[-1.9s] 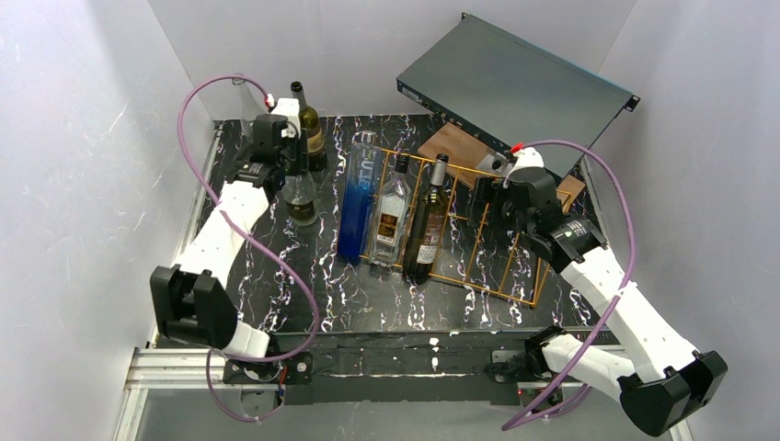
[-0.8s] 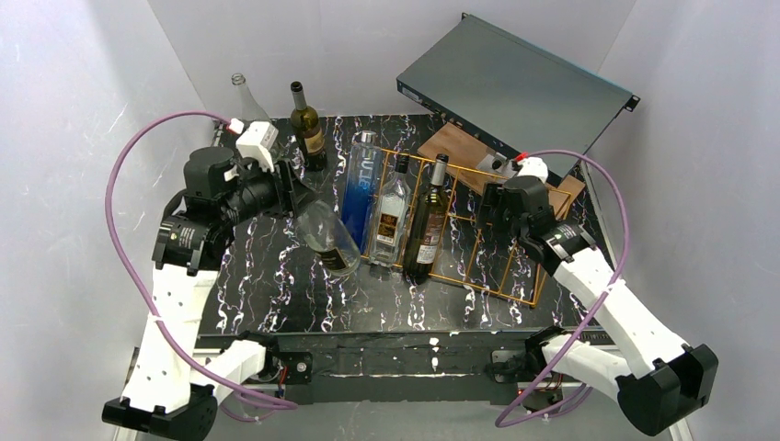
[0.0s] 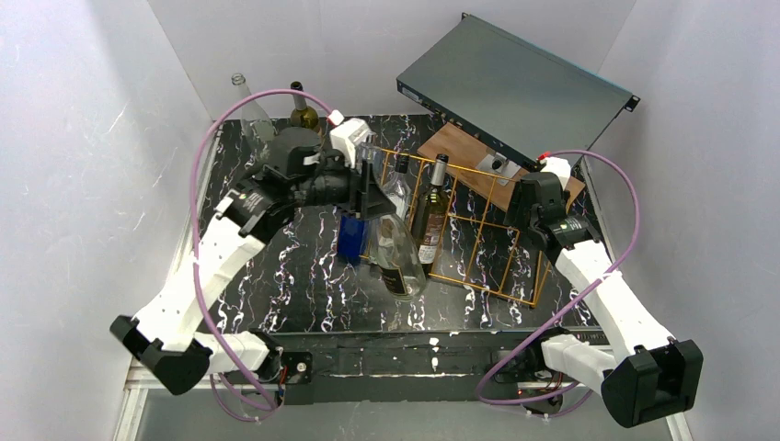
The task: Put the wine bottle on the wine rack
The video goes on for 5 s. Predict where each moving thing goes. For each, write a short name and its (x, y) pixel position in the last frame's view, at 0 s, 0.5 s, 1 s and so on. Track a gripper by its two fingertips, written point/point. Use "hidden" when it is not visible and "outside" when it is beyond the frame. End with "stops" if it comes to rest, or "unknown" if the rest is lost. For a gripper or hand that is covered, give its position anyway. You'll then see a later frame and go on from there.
clear bottle with black label: (392, 249) (432, 251) (446, 250) (446, 248) (448, 246) (450, 245) stops
left gripper: (378, 189)/(372, 202) (438, 194)/(430, 208) (461, 196)/(453, 209) (464, 194)/(456, 208) (470, 192)/(461, 206) (474, 190)/(466, 204) (469, 180)/(475, 193) (467, 175)/(480, 186) (466, 174)/(479, 185) (463, 176)/(480, 190) (459, 178)/(482, 193)
right gripper: (514, 205)/(531, 212) (519, 215)/(534, 222) (520, 220)/(534, 226) stops

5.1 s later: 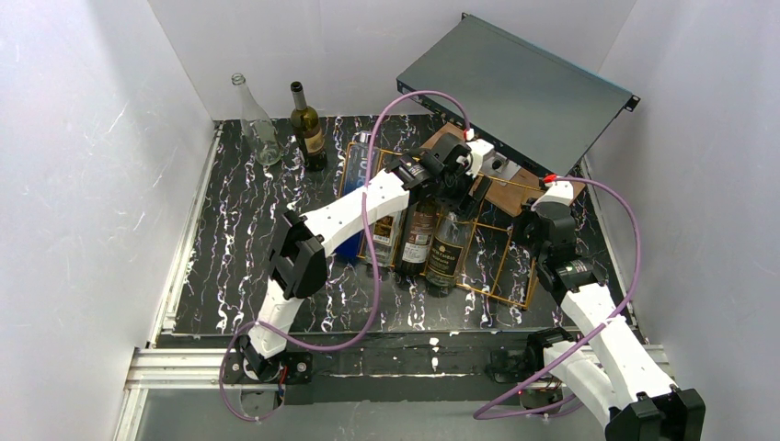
green wine bottle with tan label: (308, 132) (308, 132) (308, 132) (308, 132) (308, 132) (308, 132) (308, 132) (308, 132) (308, 132) (309, 134) (300, 145)
left gripper: (458, 178)/(483, 194) (457, 164)/(479, 183) (407, 167)/(419, 194) (364, 181)/(384, 207) (295, 168)/(326, 175) (286, 129)/(321, 130) (272, 100)/(324, 100) (278, 89)/(322, 89) (293, 92)/(316, 92) (297, 94)/(315, 95) (287, 103)/(306, 106)
right gripper: (518, 224)/(533, 230) (518, 224)/(533, 230) (518, 226)/(533, 233) (515, 231)/(533, 237) (509, 235)/(535, 242) (506, 235)/(536, 243) (506, 235)/(536, 244) (506, 236)/(536, 244) (505, 236)/(536, 243) (504, 229)/(535, 238) (509, 218)/(545, 226)

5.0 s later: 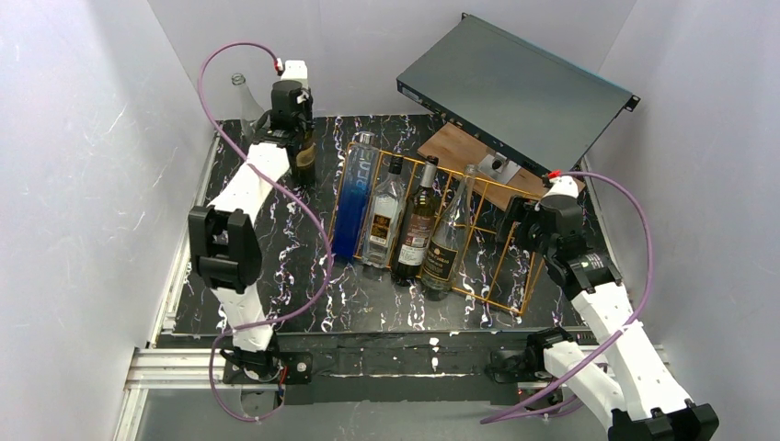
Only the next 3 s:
green wine bottle with tan label: (301, 145) (283, 150) (320, 172) (374, 200) (419, 225) (448, 240) (472, 252)
left gripper: (289, 102)/(308, 105) (260, 114)/(278, 117) (293, 131)/(303, 139) (346, 149)/(345, 164) (402, 167)/(399, 183) (439, 183)/(443, 195) (468, 195)/(478, 205)
right gripper: (508, 218)/(544, 227) (522, 209)/(559, 218) (531, 208)/(568, 216) (538, 209)/(575, 217) stops

